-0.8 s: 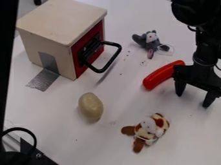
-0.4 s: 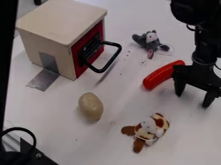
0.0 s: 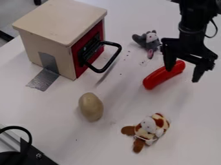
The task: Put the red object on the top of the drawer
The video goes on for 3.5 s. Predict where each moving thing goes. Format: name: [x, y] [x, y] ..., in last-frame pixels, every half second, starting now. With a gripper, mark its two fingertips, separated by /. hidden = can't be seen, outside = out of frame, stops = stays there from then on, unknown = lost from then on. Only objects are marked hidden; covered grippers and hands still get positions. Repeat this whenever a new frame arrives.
red toy sausage: [163, 74] [163, 74] [163, 74] [157, 72] [131, 50] [102, 23] [81, 9] [72, 15]
black robot gripper: [169, 71]/[195, 82] [159, 73]/[181, 84] [150, 76]/[167, 87] [143, 78]/[157, 87] [118, 56]/[132, 65] [89, 28]/[104, 37] [67, 14]/[83, 22] [57, 19]/[73, 27]

